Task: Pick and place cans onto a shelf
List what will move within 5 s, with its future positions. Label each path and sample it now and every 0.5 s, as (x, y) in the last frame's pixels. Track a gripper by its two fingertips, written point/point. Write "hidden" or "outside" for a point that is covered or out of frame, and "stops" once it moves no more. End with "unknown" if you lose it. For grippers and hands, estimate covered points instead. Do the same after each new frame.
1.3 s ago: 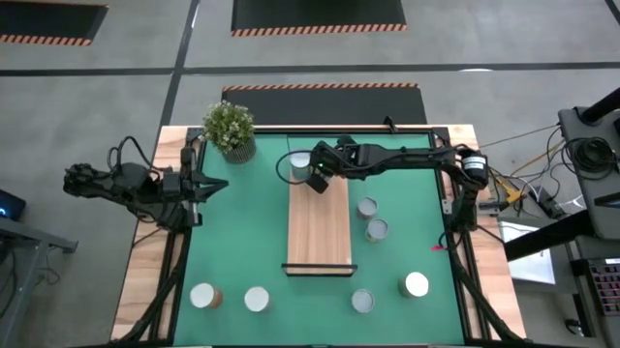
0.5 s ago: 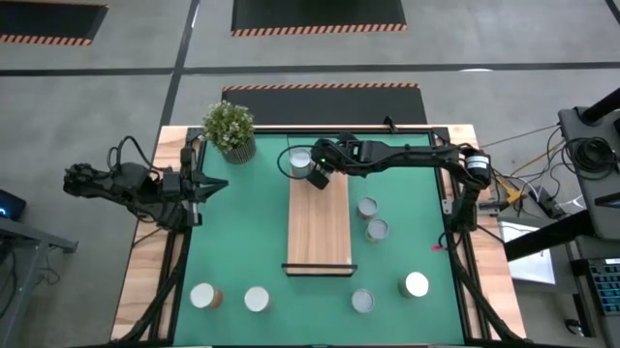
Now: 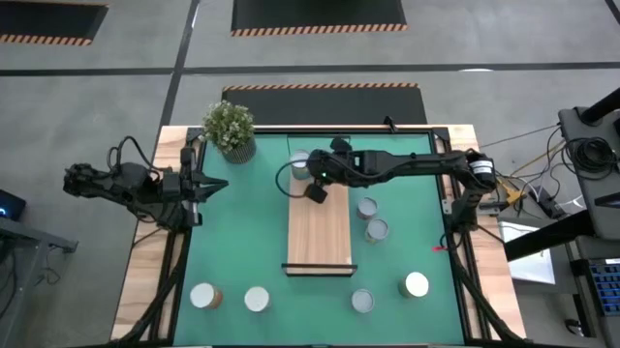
robot's left gripper: (230, 183)/(230, 183) (230, 184)/(230, 184) (232, 184)/(232, 184) (236, 186)/(236, 186) (258, 198)/(258, 198) (269, 203)/(269, 203) stops
robot's right gripper: (314, 167)/(314, 167) (321, 191)/(321, 191) (352, 203)/(352, 203) (368, 213)/(368, 213) (371, 220)/(371, 220) (372, 231)/(372, 231) (375, 229)/(376, 228) (377, 236)/(382, 220) (378, 242)/(385, 220) stops

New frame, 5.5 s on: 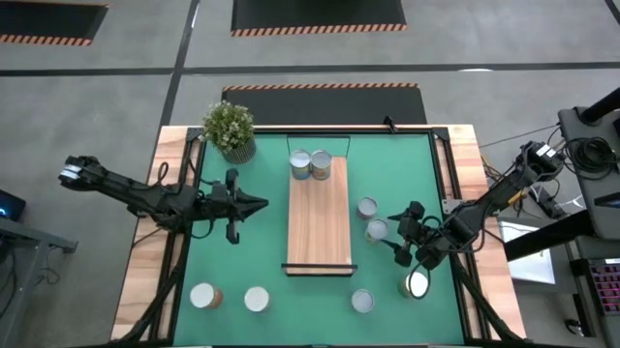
food can with yellow and red label: (376, 231) (376, 230) (376, 230) (376, 229) (375, 229) (375, 230) (376, 222) (357, 214) (338, 206) (319, 197) (306, 199)
robot's left gripper: (268, 202)/(268, 202) (268, 202)/(268, 202) (268, 202)/(268, 202) (268, 202)/(268, 202) (268, 201)/(268, 201) (268, 201)/(268, 201) (260, 196)/(260, 196) (250, 188)/(250, 188) stops
robot's right gripper: (382, 240)/(388, 220) (382, 240)/(387, 221) (381, 239)/(386, 220) (377, 239)/(383, 220) (374, 240)/(380, 221) (374, 239)/(379, 224) (375, 230)/(380, 215) (360, 206)/(367, 190) (331, 206)/(338, 191) (316, 205)/(323, 191) (301, 207)/(308, 193)

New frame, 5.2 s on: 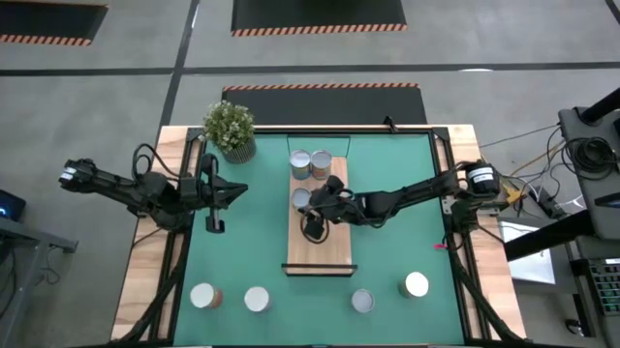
robot's left gripper: (247, 187)/(247, 187) (247, 186)/(247, 186) (246, 186)/(246, 186) (245, 185)/(245, 185) (245, 185)/(245, 185) (245, 185)/(245, 185) (246, 186)/(246, 186) (263, 197)/(263, 197) (280, 215)/(280, 215) (289, 210)/(289, 210) (290, 204)/(290, 204)
robot's right gripper: (300, 207)/(307, 193) (303, 207)/(310, 193) (302, 211)/(310, 193) (304, 208)/(312, 190) (321, 204)/(325, 194) (318, 202)/(318, 202) (312, 207)/(312, 207) (319, 194)/(319, 194) (314, 192)/(314, 192) (312, 192)/(312, 192) (311, 197)/(311, 197)

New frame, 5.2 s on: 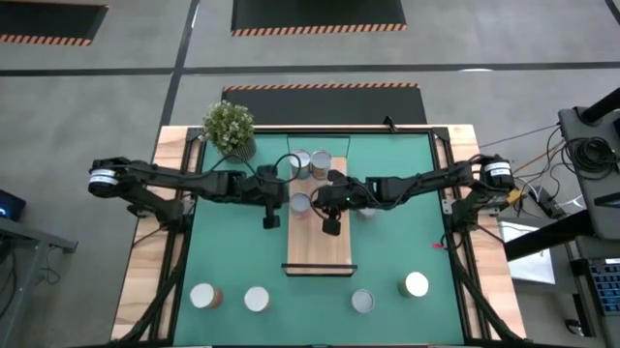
robot's left gripper: (290, 200)/(290, 200) (283, 202)/(283, 202) (288, 202)/(288, 202) (288, 197)/(288, 197) (280, 199)/(280, 199) (277, 209)/(277, 209) (276, 221)/(276, 221) stops
robot's right gripper: (311, 204)/(311, 203) (314, 200)/(314, 199) (310, 198)/(310, 198) (311, 203)/(311, 203) (314, 201)/(314, 201) (325, 203)/(325, 203) (356, 227)/(356, 226) (372, 217)/(373, 217) (372, 207)/(373, 205) (368, 213)/(375, 197) (367, 218)/(375, 199)

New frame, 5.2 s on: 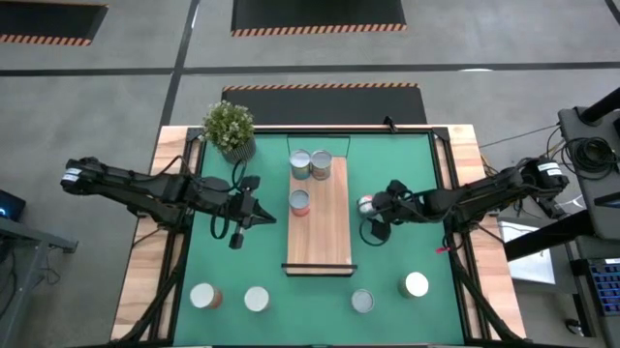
food can with silver lid: (366, 208) (368, 207) (369, 207) (363, 207) (345, 213) (332, 223) (330, 222) (332, 218) stops
robot's right gripper: (366, 217)/(374, 198) (364, 211)/(368, 191) (365, 213)/(368, 198) (361, 206)/(366, 196) (338, 219)/(343, 212) (326, 226)/(332, 218) (326, 226)/(332, 217) (331, 222)/(338, 212) (335, 216)/(343, 207) (346, 201)/(352, 194) (346, 201)/(346, 201)

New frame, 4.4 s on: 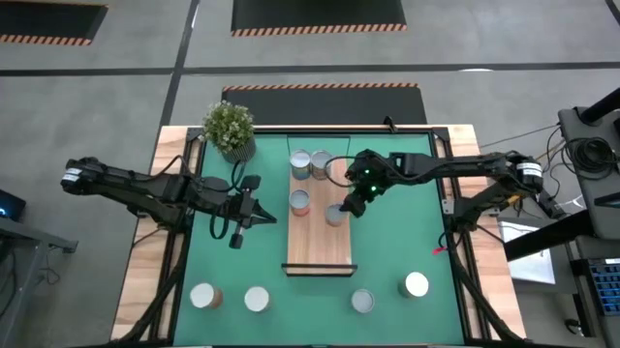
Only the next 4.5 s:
food can with silver lid: (336, 216) (335, 216) (333, 218) (328, 223) (326, 225) (321, 231) (316, 237) stops
robot's left gripper: (276, 221)/(276, 221) (276, 221)/(276, 221) (276, 221)/(276, 221) (276, 221)/(276, 221) (276, 221)/(276, 221) (277, 221)/(277, 221) (278, 221)/(278, 221) (295, 221)/(295, 221) (303, 225)/(303, 225) (306, 227)/(306, 227)
robot's right gripper: (340, 208)/(346, 200) (348, 197)/(348, 197) (339, 221)/(340, 221) (333, 212)/(333, 212) (334, 210)/(334, 210) (331, 220)/(331, 220) (324, 224)/(324, 224) (325, 218)/(325, 218) stops

